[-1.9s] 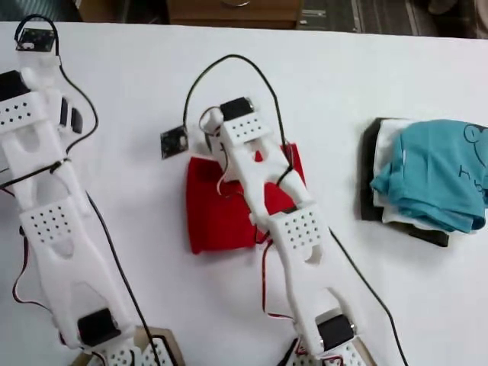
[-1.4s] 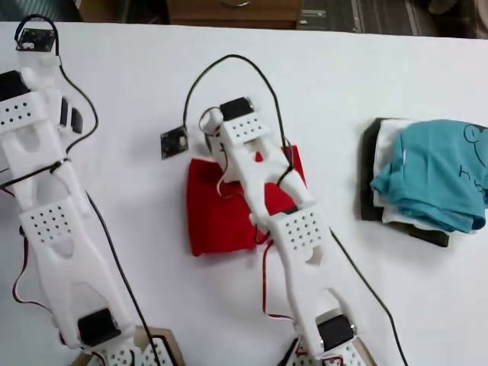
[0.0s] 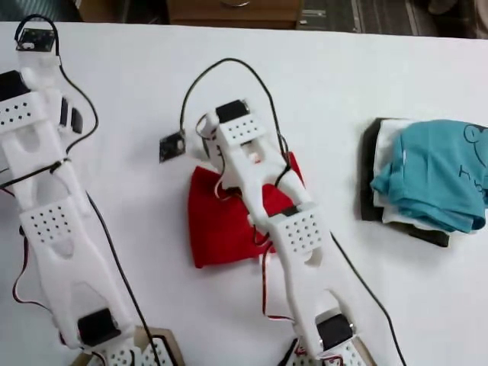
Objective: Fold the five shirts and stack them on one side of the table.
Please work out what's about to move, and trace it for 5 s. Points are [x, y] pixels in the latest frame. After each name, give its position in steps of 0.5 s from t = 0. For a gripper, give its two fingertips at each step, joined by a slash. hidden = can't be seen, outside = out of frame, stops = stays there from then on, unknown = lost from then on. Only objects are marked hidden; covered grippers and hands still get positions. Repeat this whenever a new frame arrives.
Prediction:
red shirt: [249, 209] [250, 167] [243, 143] [252, 110] [350, 99] [396, 106] [406, 113] [389, 123] [391, 139] [415, 145] [424, 153]
left gripper: [66, 120]/[58, 122] [81, 118]/[72, 120] [81, 118]/[72, 120] [82, 118]/[73, 120] [91, 116]/[83, 117] [95, 116]/[87, 117] stops
right gripper: [230, 172]/[236, 163] [247, 133]/[252, 125] [251, 105]/[256, 98] [268, 79]/[274, 72] [372, 76]/[379, 70] [420, 89]/[428, 83] [431, 102]/[438, 95] [411, 112]/[418, 106] [419, 126]/[427, 120] [455, 139]/[464, 135] [468, 150]/[478, 146]

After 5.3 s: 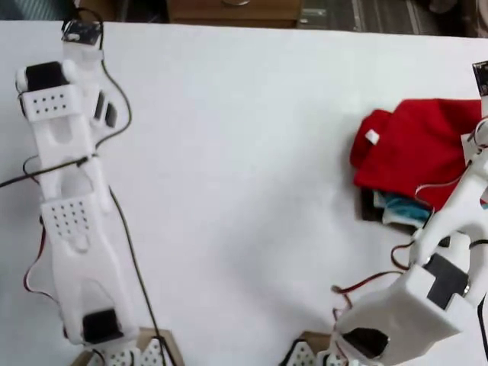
left gripper: [96, 115]/[88, 116] [96, 115]/[88, 116] [96, 115]/[88, 116] [96, 115]/[88, 116] [96, 115]/[88, 116] [96, 115]/[88, 116] [96, 115]/[88, 116] [94, 116]/[86, 116] [80, 109]/[71, 110] outside outside
right gripper: [467, 151]/[480, 146] [474, 145]/[485, 141] [458, 158]/[476, 155] [456, 187]/[474, 184] [451, 193]/[465, 191] [465, 189]/[476, 188] outside outside [414, 137]/[432, 132] [398, 154]/[413, 147] [370, 149]/[385, 140]

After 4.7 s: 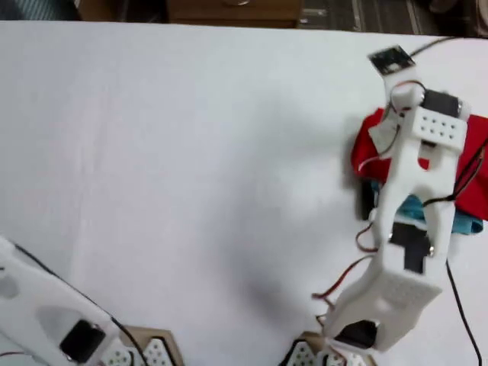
blue printed shirt: hidden hidden hidden [5, 194] [32, 186] [63, 177] [67, 175] [67, 175] [67, 175] [113, 167] [177, 156]
left gripper: outside outside outside [10, 169]/[3, 175] [75, 173]/[59, 170] [150, 176]/[124, 165] [114, 134]/[85, 128] outside outside outside outside
right gripper: [387, 149]/[401, 142] [355, 149]/[371, 138] [345, 175]/[360, 163] [343, 189]/[358, 176] [338, 184]/[354, 172] [333, 177]/[351, 166] [307, 177]/[324, 164] [190, 184]/[203, 165] [131, 205]/[143, 183] [173, 177]/[183, 161] [243, 124]/[249, 118]

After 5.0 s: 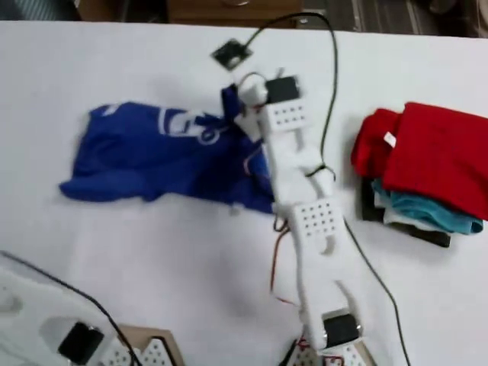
blue printed shirt: [177, 156] [177, 156] [177, 156] [181, 156] [188, 154] [192, 152] [193, 152] [201, 152] [197, 143] [156, 153] [207, 134]
left gripper: outside [93, 147]/[66, 147] [111, 160]/[85, 155] [26, 162]/[14, 165] outside outside outside outside outside outside [132, 153]/[111, 148]
right gripper: [243, 124]/[249, 118] [245, 127]/[252, 120] [247, 146]/[255, 136] [262, 141]/[268, 135] [207, 158]/[213, 145] [131, 181]/[137, 161] [113, 221]/[117, 199] [140, 189]/[142, 181] [122, 140]/[124, 132] [128, 53]/[133, 45] [225, 43]/[232, 37]

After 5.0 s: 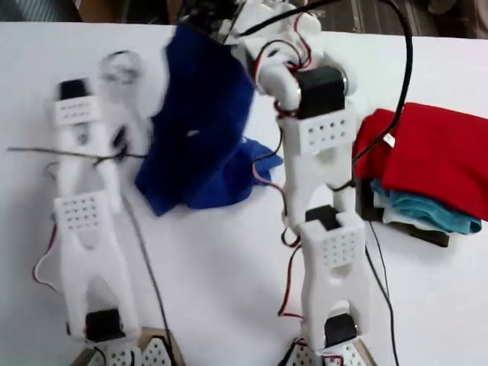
blue printed shirt: [207, 134] [221, 136] [225, 133] [229, 133] [231, 130] [234, 127] [236, 126] [236, 124] [238, 122] [232, 123] [219, 125]
left gripper: [132, 153]/[111, 148] [161, 121]/[138, 113] [198, 141]/[181, 134] [209, 133]/[195, 128] [191, 122]/[177, 117] [174, 110]/[159, 106] [194, 129]/[177, 121] [211, 148]/[197, 140] [205, 151]/[198, 146] [186, 136]/[181, 132] [139, 102]/[133, 99]
right gripper: [225, 43]/[232, 37] [245, 46]/[252, 39] [259, 43]/[266, 36] [267, 42]/[274, 35] [275, 41]/[282, 34] [284, 40]/[291, 33] [289, 40]/[296, 33] [293, 39]/[300, 33] [299, 39]/[306, 32] [299, 47]/[306, 40] [297, 72]/[304, 65]

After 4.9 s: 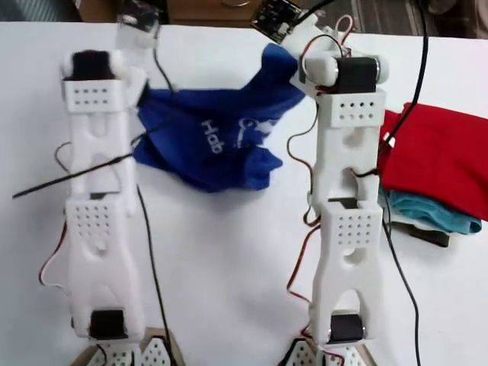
blue printed shirt: [218, 129] [221, 110] [204, 144] [224, 168] [242, 181] [243, 181] [243, 181] [243, 181] [241, 181] [229, 183] [216, 185]
left gripper: [144, 104]/[137, 101] [120, 93]/[114, 90] [85, 114]/[79, 110] [90, 141]/[77, 134] [134, 181]/[117, 168] [189, 225]/[177, 204] [201, 249]/[194, 224] [201, 240]/[198, 230] [187, 236]/[185, 228] [141, 225]/[137, 218] [95, 215]/[90, 209]
right gripper: [294, 78]/[300, 71] [312, 47]/[319, 40] [314, 111]/[322, 104] [313, 165]/[325, 153] [327, 184]/[344, 170] [356, 169]/[376, 158] [371, 173]/[392, 164] [371, 174]/[392, 165] [364, 173]/[384, 163] [330, 178]/[349, 166] [296, 183]/[314, 168]

